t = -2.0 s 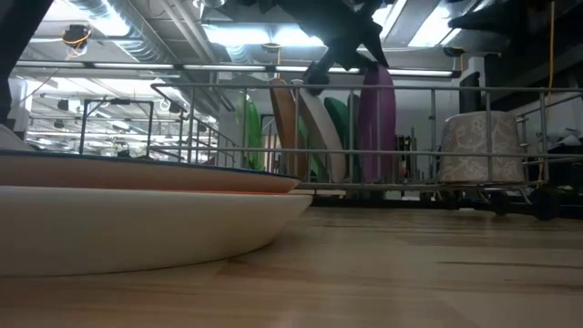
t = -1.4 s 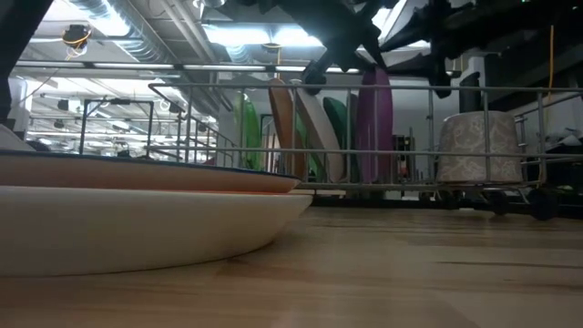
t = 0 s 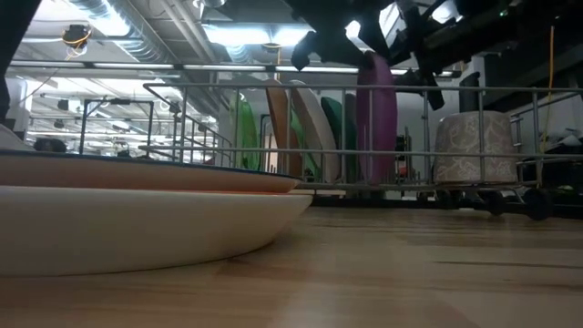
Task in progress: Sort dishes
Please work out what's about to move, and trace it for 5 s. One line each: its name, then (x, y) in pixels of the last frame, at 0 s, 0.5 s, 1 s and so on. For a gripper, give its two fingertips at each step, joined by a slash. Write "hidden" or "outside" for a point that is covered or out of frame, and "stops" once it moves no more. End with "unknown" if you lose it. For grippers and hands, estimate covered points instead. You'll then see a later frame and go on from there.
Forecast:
purple plate: (376, 120) (363, 129) (366, 128) (367, 129) (366, 130) (366, 130) (364, 131) (361, 132) stops
robot's left gripper: (373, 65)/(388, 57) (355, 80)/(368, 74) (363, 75)/(377, 68) (358, 83)/(376, 74) (359, 78)/(380, 68) (351, 89)/(372, 81) (350, 88)/(370, 82) (354, 87)/(375, 77) (353, 89)/(375, 79) (346, 83)/(368, 72) (321, 55)/(341, 47)
robot's right gripper: (366, 76)/(374, 92) (369, 84)/(378, 98) (370, 84)/(379, 97) (365, 97)/(374, 108) (364, 106)/(374, 116) (364, 66)/(371, 81) (345, 84)/(352, 98) (345, 84)/(353, 97) (349, 87)/(357, 99) (356, 73)/(365, 86) (361, 52)/(367, 67)

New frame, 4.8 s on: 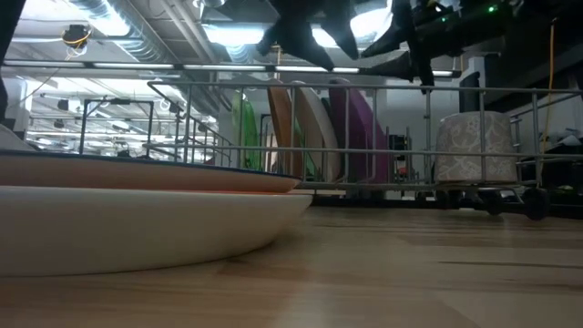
robot's left gripper: (337, 68)/(358, 57) (299, 58)/(318, 56) (285, 79)/(303, 78) (285, 86)/(303, 85) (296, 77)/(314, 74) (297, 54)/(315, 49) outside outside outside outside outside
robot's right gripper: (362, 59)/(369, 72) (361, 51)/(366, 67) (363, 62)/(369, 77) (363, 62)/(369, 77) (363, 62)/(369, 77) (363, 62)/(369, 77) (369, 54)/(374, 70) outside outside (404, 60)/(405, 93) (368, 120)/(379, 151)

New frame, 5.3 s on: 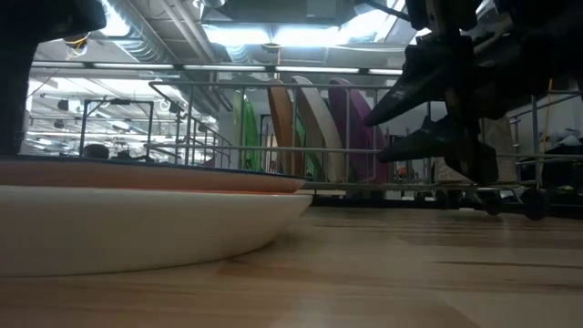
blue-rimmed patterned plate: (133, 176) (141, 178) (147, 179) (147, 179) (147, 179) (147, 179) (138, 177) (123, 174) (118, 172) stops
robot's left gripper: (2, 157)/outside (14, 153)/outside (34, 154)/outside (34, 154)/outside (35, 154)/outside (37, 153)/outside (43, 151)/outside (82, 142)/(20, 156) (84, 130)/(35, 140) outside outside
robot's right gripper: (364, 128)/(377, 160) (366, 127)/(380, 160) (375, 92)/(392, 134) outside (298, 61)/(323, 107) (301, 136)/(325, 173) (275, 162)/(295, 200) (267, 169)/(288, 206) stops

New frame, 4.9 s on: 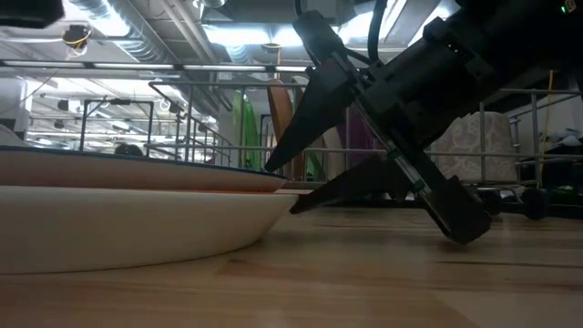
blue-rimmed patterned plate: (118, 172) (120, 172) (129, 171) (185, 164) (189, 160) (200, 155) (212, 150) (235, 146) (212, 156) (196, 163) (208, 156)
orange-rimmed plate: (132, 200) (135, 200) (142, 200) (185, 186) (185, 185) (192, 182) (198, 179) (204, 179) (198, 185) (193, 189) (191, 187)
large white plate: (122, 226) (126, 226) (134, 226) (132, 226) (129, 226) (141, 227) (151, 228) (157, 229) stops
robot's left gripper: outside outside outside (67, 171)/(10, 188) (91, 176)/(37, 193) (83, 178)/(26, 195) (75, 181)/(14, 198) (70, 181)/(8, 198) (67, 182)/(5, 199) (79, 183)/(17, 200) (112, 182)/(59, 199)
robot's right gripper: (268, 169)/(289, 207) (268, 170)/(289, 207) (270, 172)/(291, 209) (265, 172)/(288, 211) (260, 173)/(285, 215) (269, 185)/(297, 226) (310, 189)/(350, 232) (341, 185)/(383, 224) (336, 158)/(376, 192) (346, 157)/(361, 170) (343, 155)/(360, 169)

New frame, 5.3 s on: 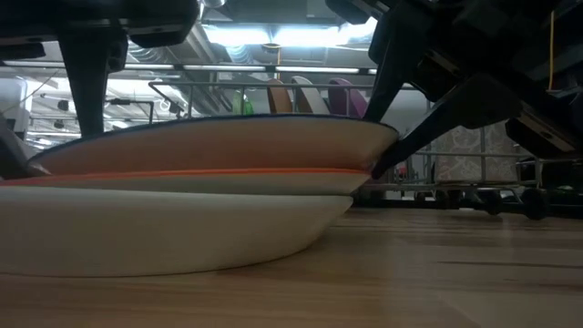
blue-rimmed patterned plate: (217, 151) (212, 138) (202, 132) (210, 92) (223, 26) hidden hidden hidden hidden (419, 82) (412, 86)
orange-rimmed plate: (189, 186) (180, 197) (176, 201) stops
robot's left gripper: (121, 180)/(70, 197) (135, 179)/(86, 196) (133, 178)/(82, 196) (90, 134)/(28, 157) outside outside outside outside/(66, 6) (145, 37)/(135, 47) (151, 42)/(145, 51) (152, 42)/(146, 51)
robot's right gripper: (341, 153)/(358, 167) (333, 146)/(348, 159) (328, 136)/(330, 137) (331, 96)/(332, 97) (355, 10)/(356, 11) outside outside outside (443, 29)/(444, 29) (447, 51)/(447, 51) (435, 65)/(436, 65)

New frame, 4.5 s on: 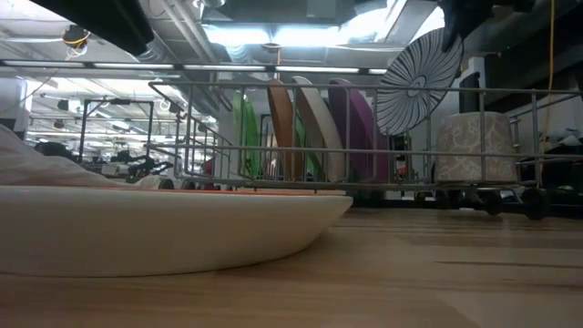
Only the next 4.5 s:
blue-rimmed patterned plate: (419, 82) (412, 86) (405, 89) stops
robot's left gripper: (152, 41)/(145, 51) (152, 42)/(146, 51) (152, 42)/(145, 52) (153, 42)/(145, 52) (222, 55)/(222, 66) (318, 84)/(319, 91) (332, 111)/(332, 112) (350, 100)/(350, 102) (337, 60)/(339, 77) (343, 108)/(345, 113)
robot's right gripper: (447, 50)/(448, 50) (436, 64)/(436, 64) (431, 58)/(432, 58) (427, 61)/(427, 61) stops

